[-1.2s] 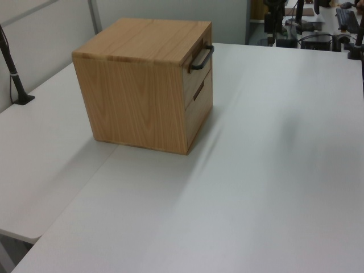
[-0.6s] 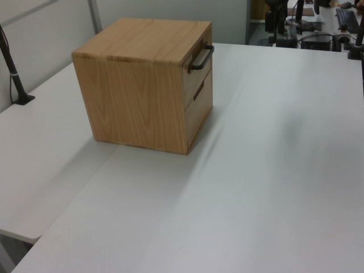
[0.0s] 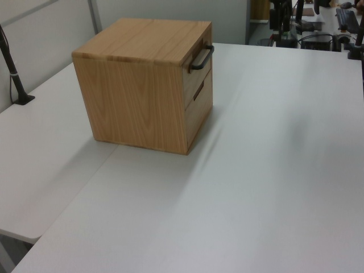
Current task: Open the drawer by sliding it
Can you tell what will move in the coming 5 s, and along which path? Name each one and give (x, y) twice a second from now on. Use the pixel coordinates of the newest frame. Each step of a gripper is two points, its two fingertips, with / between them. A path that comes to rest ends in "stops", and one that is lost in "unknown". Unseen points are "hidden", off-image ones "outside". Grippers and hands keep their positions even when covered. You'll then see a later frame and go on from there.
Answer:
wooden drawer with black handle: (155, 67) (155, 67) (155, 67) (155, 67) (155, 67) (155, 67) (155, 67) (155, 67) (156, 67) (160, 67) (175, 68)
gripper: (287, 32)/(278, 41) (293, 32)/(285, 41) (293, 33)/(284, 42) (293, 33)/(284, 42) (281, 37)/(271, 47) (258, 44)/(236, 46) (226, 56)/(211, 50) (214, 56)/(201, 48) (214, 62)/(203, 56) (210, 65)/(206, 63) (226, 66)/(222, 65)

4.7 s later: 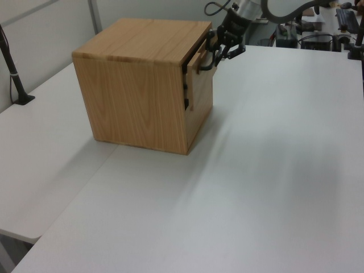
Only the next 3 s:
wooden drawer with black handle: (163, 67) (187, 69) (215, 72) (224, 73) (229, 73) stops
gripper: (215, 65)/(211, 64) (240, 67)/(236, 66) (276, 68)/(272, 67) (294, 66)/(284, 64) (313, 58)/(290, 56) (304, 34)/(296, 41) (286, 38)/(281, 49)

